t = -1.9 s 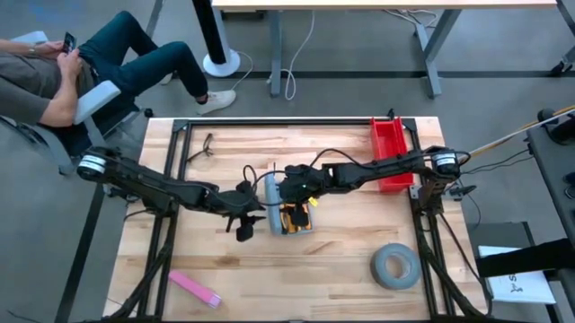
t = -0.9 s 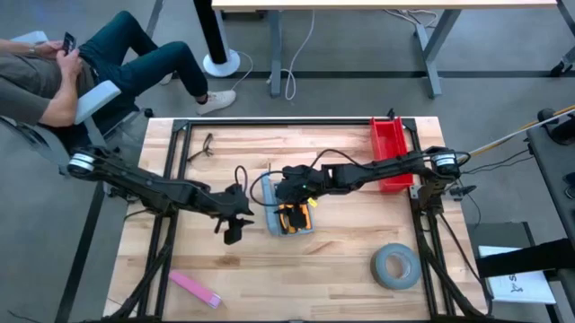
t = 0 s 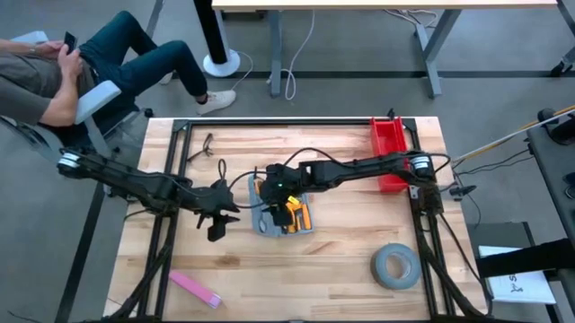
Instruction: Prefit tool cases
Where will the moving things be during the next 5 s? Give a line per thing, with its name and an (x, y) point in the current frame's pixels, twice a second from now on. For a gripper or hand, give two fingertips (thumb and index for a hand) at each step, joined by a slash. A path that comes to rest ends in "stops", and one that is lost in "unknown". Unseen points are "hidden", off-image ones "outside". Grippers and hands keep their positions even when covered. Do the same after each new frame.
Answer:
hand on the left: (64, 43)/(68, 48) (65, 34)/(71, 38) (66, 19)/(73, 24) (60, 11)/(68, 20) (56, 9)/(64, 20) outside outside outside outside outside outside
hand on the right: (65, 46)/(78, 49) (73, 45)/(85, 46) (93, 63)/(106, 64) (103, 76)/(117, 78) (89, 56)/(102, 60) (66, 22)/(78, 27) (66, 18)/(78, 24) (69, 11)/(81, 17) (71, 3)/(84, 11) (77, 7)/(90, 16) (77, 10)/(92, 20)
robot's left gripper: (239, 212)/(239, 220) (231, 209)/(231, 217) (231, 209)/(231, 217) (239, 211)/(239, 219) (250, 210)/(250, 218) (252, 200)/(254, 207) (256, 203)/(258, 210) (256, 200)/(258, 206) (254, 202)/(256, 208) (245, 208)/(247, 215) (244, 207)/(245, 214)
robot's right gripper: (262, 210)/(261, 197) (250, 214)/(248, 201) (260, 210)/(258, 198) (268, 198)/(266, 185) (291, 197)/(291, 183) (303, 206)/(305, 194) (289, 216)/(292, 203) (285, 209)/(290, 198) (286, 214)/(291, 204) (287, 211)/(291, 202) (289, 207)/(290, 205)

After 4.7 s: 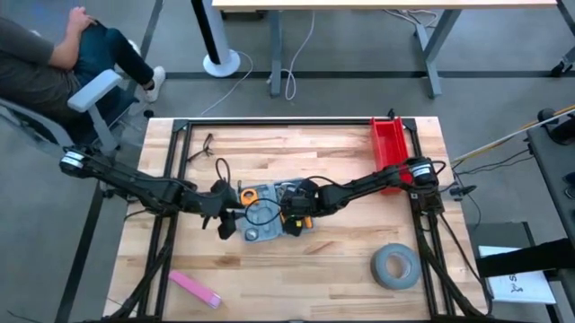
orange-handled pliers: (287, 211) (287, 205) (291, 167) (311, 141) (318, 148) (325, 156) (328, 159) stops
hand on the right: (79, 9)/(93, 20) (76, 10)/(92, 21) (72, 10)/(85, 20) (69, 5)/(81, 13) (71, 8)/(83, 16) (74, 11)/(86, 19) stops
robot's right gripper: (288, 210)/(291, 203) (288, 204)/(289, 203) (298, 169)/(299, 167) (315, 145)/(317, 143) (327, 142)/(329, 141) (334, 149)/(336, 148) (337, 157)/(339, 156) (329, 164)/(333, 163) (324, 158)/(333, 154) (299, 161)/(307, 153) (289, 183)/(292, 172)

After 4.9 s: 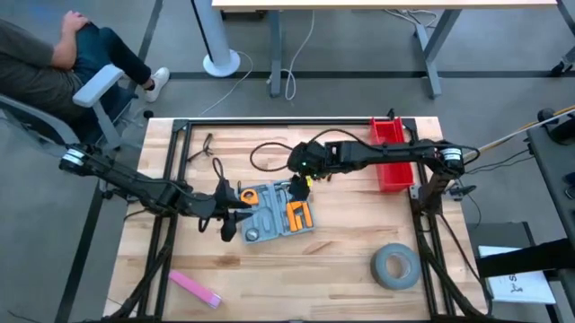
hand on the right: (76, 13)/(89, 20) (83, 13)/(95, 20) (85, 13)/(98, 20) (88, 13)/(100, 20) (86, 13)/(98, 20) stops
robot's right gripper: (291, 180)/(295, 169) (282, 187)/(284, 176) (284, 206)/(286, 194) (294, 210)/(293, 199) (296, 214)/(293, 203) (298, 212)/(293, 198) (297, 214)/(292, 200) (295, 211)/(291, 198) (295, 209)/(291, 195) (297, 209)/(295, 196) (300, 214)/(297, 201)

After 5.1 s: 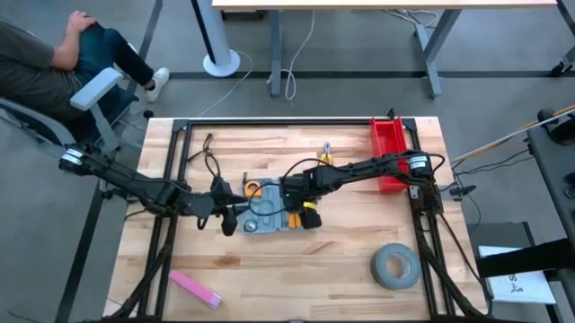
hand on the right: (83, 13)/(95, 20) (73, 8)/(85, 12) (64, 4)/(74, 3) (66, 8)/(76, 6) (70, 14)/(81, 11) stops
robot's right gripper: (301, 217)/(298, 204) (305, 222)/(301, 209) (307, 221)/(301, 205) (307, 225)/(300, 208) (305, 221)/(298, 205) (308, 222)/(302, 207) (307, 221)/(301, 206) (306, 217)/(301, 204) (306, 216)/(301, 202) (302, 210)/(297, 196) (298, 188)/(295, 174)

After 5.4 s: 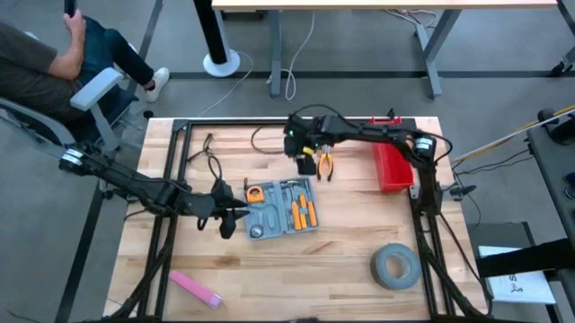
robot's left gripper: (247, 206)/(249, 212) (247, 206)/(249, 213) (247, 206)/(249, 213) (247, 206)/(249, 213) (247, 206)/(249, 213) (243, 206)/(246, 213) (243, 206)/(246, 213) (239, 210)/(242, 216) (239, 207)/(242, 213) (236, 216)/(239, 222) (241, 219)/(245, 225)
robot's right gripper: (297, 161)/(297, 148) (299, 152)/(300, 140) (295, 179)/(293, 166) (293, 205)/(290, 193) (288, 212)/(286, 199) (285, 216)/(288, 206) (275, 213)/(274, 202) (271, 212)/(270, 200) (267, 208)/(266, 198) (256, 194)/(256, 185) (257, 185)/(258, 176)

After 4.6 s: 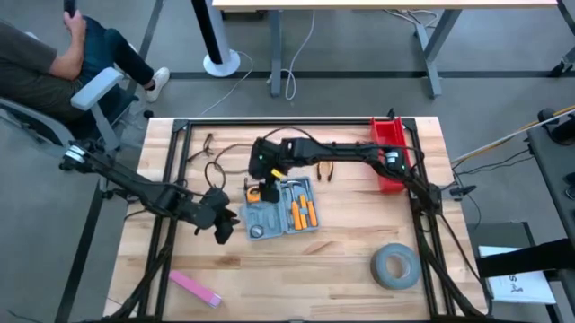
robot's right gripper: (257, 190)/(257, 181) (262, 187)/(262, 179) (287, 197)/(287, 189) (300, 184)/(302, 176) (307, 185)/(310, 178) (305, 188)/(308, 182) (311, 186)/(314, 180) (309, 197)/(310, 190) (305, 200)/(306, 193) (305, 188)/(308, 183) (308, 194)/(312, 189)

